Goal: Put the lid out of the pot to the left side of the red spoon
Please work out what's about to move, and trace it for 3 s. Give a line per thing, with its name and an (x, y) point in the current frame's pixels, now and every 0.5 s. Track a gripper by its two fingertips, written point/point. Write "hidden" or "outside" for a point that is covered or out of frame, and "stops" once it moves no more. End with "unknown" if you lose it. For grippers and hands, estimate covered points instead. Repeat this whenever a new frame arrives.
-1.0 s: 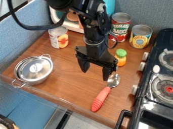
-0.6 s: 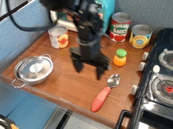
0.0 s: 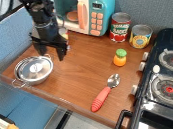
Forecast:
silver metal pot lid: (35, 69) (35, 69) (38, 67) (46, 63) (54, 58) (71, 73) (74, 86)
black robot gripper: (42, 55)/(61, 61) (25, 63)/(44, 66) (28, 67)/(44, 68) (39, 63)/(48, 64) (50, 60)/(53, 60) (67, 74)/(70, 76) (70, 88)/(74, 89)

